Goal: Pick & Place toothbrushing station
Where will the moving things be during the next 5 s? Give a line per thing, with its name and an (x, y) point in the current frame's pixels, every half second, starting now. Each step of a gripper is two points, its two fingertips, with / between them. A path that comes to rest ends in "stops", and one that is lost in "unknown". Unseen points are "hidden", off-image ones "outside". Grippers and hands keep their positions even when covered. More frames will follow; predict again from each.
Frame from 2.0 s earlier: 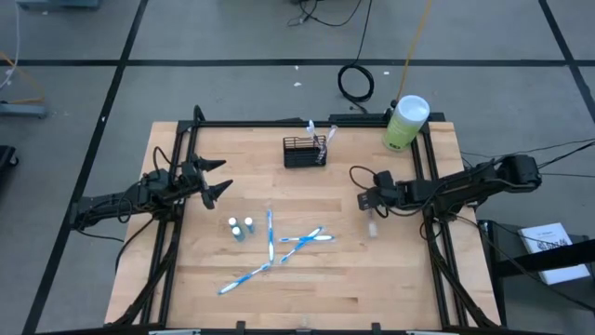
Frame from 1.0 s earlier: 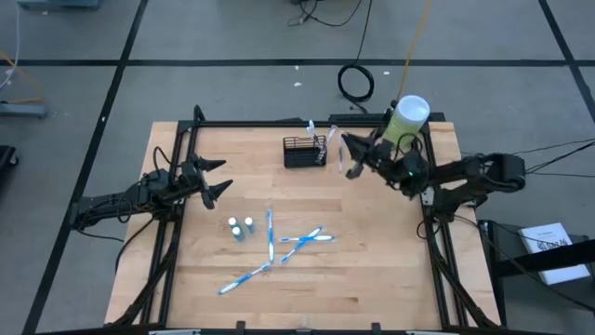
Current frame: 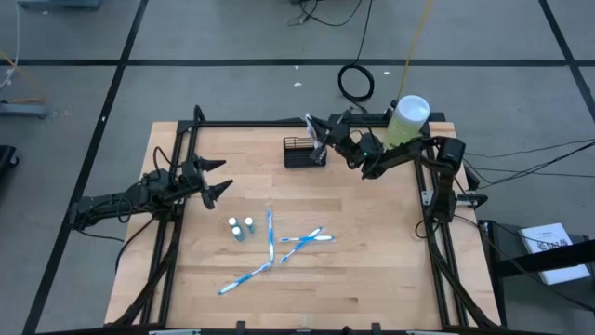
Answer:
small white toothpaste tube: (311, 131) (309, 133) (309, 132) (309, 134) (311, 136) (311, 136) (310, 135) (310, 138) (313, 141) (317, 144) (320, 146)
robot's right gripper: (309, 117)/(309, 117) (303, 127)/(306, 123) (300, 137)/(307, 128) (296, 117)/(301, 107) (295, 122)/(299, 112) (294, 122)/(298, 112) (296, 126)/(300, 117) (298, 121)/(298, 121) (298, 125)/(298, 125) (310, 125)/(310, 125) (321, 133)/(321, 133)

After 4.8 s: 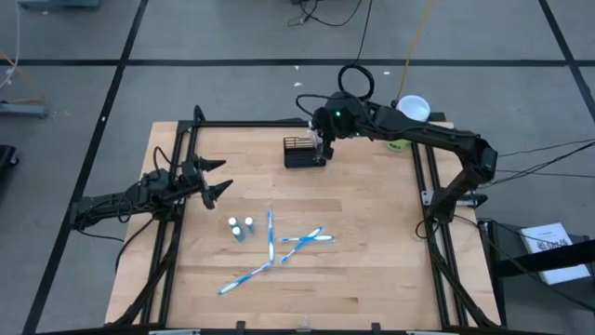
robot's right gripper: (314, 129)/(314, 129) (329, 137)/(329, 137) (330, 142)/(330, 142) (332, 139)/(335, 134) (343, 136)/(349, 128) (344, 154)/(349, 146) (335, 147)/(344, 139) (332, 143)/(339, 137) (336, 137)/(336, 136) (339, 128)/(339, 128) (331, 126)/(331, 126)

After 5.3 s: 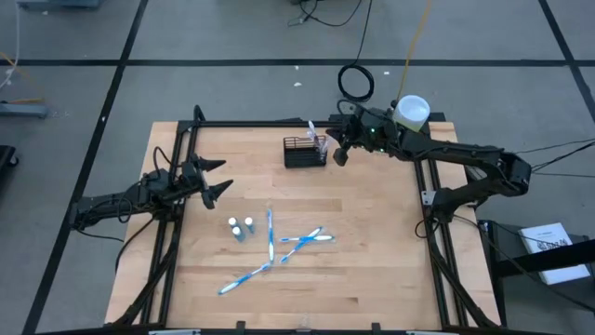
robot's left gripper: (226, 161)/(233, 180) (226, 161)/(233, 180) (226, 161)/(233, 180) (226, 161)/(233, 180) (226, 161)/(233, 180) (226, 161)/(233, 180) (226, 161)/(233, 180) (227, 163)/(233, 179) (237, 184)/(239, 199) (252, 203)/(255, 221) (248, 209)/(256, 228)
robot's right gripper: (327, 131)/(327, 131) (328, 135)/(328, 135) (325, 140)/(325, 140) (330, 138)/(335, 128) (347, 161)/(351, 151) (356, 223)/(351, 211) (369, 209)/(366, 197) (373, 181)/(375, 171) (376, 170)/(380, 161) stops

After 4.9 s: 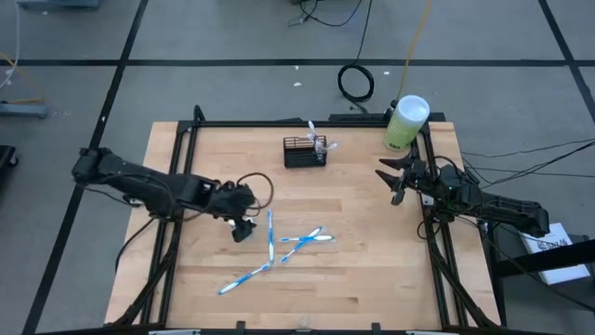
robot's left gripper: (250, 205)/(257, 225) (246, 215)/(260, 229) (249, 216)/(263, 230) (245, 217)/(259, 231) (240, 217)/(254, 230) (243, 217)/(250, 230) (253, 218)/(256, 231) (252, 220)/(255, 231) (248, 220)/(251, 231) stops

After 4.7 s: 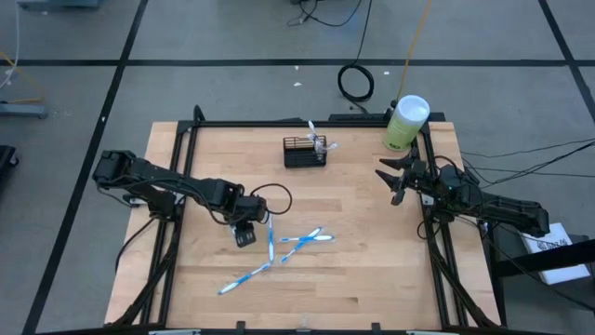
robot's left gripper: (247, 221)/(249, 230) (248, 222)/(249, 228) (248, 222)/(250, 228) (248, 222)/(251, 233) (246, 224)/(249, 235) (243, 222)/(246, 233) (242, 223)/(245, 233) (242, 222)/(245, 233) (243, 223)/(245, 230) (246, 223)/(248, 228) (267, 186)/(268, 192)

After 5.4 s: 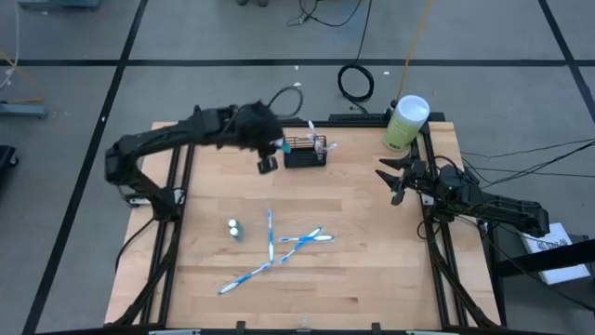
small teal bottle with white cap: (283, 145) (295, 144) hidden hidden hidden hidden hidden (298, 155) stops
robot's left gripper: (279, 139)/(280, 144) (294, 131)/(295, 137) (300, 140)/(301, 145) (299, 149)/(301, 154) (299, 147)/(301, 154) (301, 145)/(303, 154) (297, 134)/(300, 143) (266, 178)/(268, 189) (234, 219)/(240, 229) (229, 225)/(239, 230) (229, 231)/(240, 232)

